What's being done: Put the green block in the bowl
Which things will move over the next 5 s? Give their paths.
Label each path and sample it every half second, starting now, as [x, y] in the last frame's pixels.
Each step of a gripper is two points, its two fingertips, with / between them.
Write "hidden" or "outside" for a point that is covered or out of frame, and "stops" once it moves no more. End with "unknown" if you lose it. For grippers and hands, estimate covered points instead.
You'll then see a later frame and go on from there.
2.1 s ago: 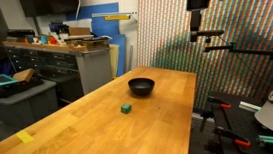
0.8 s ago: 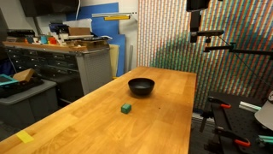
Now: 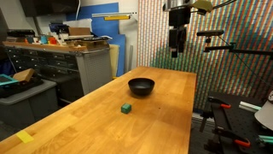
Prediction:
gripper: [180, 52]/[175, 57] [166, 59]/[159, 65] [154, 67]/[146, 74] [145, 74]/[135, 82] [140, 81]/[129, 90] [134, 88]/[122, 96] [132, 93]/[120, 102] [133, 98]/[123, 108] [133, 100]/[124, 110] [132, 103]/[123, 113] [129, 107]/[124, 112]

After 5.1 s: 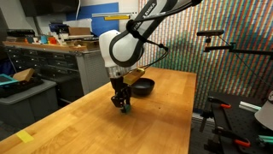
green block: [125, 108] [124, 105] [120, 99] [121, 88] [124, 80] [133, 76] [139, 77] [142, 81] [142, 86] stops
gripper: [129, 107]/[125, 112] [127, 104]/[123, 108] [124, 98]/[119, 102] [124, 87]/[119, 91] [127, 79]/[122, 82] [136, 75]/[131, 77] [143, 77]/[139, 79] [144, 80]/[140, 83] [145, 81]/[139, 85] [145, 78]/[136, 82] [145, 69]/[136, 73]

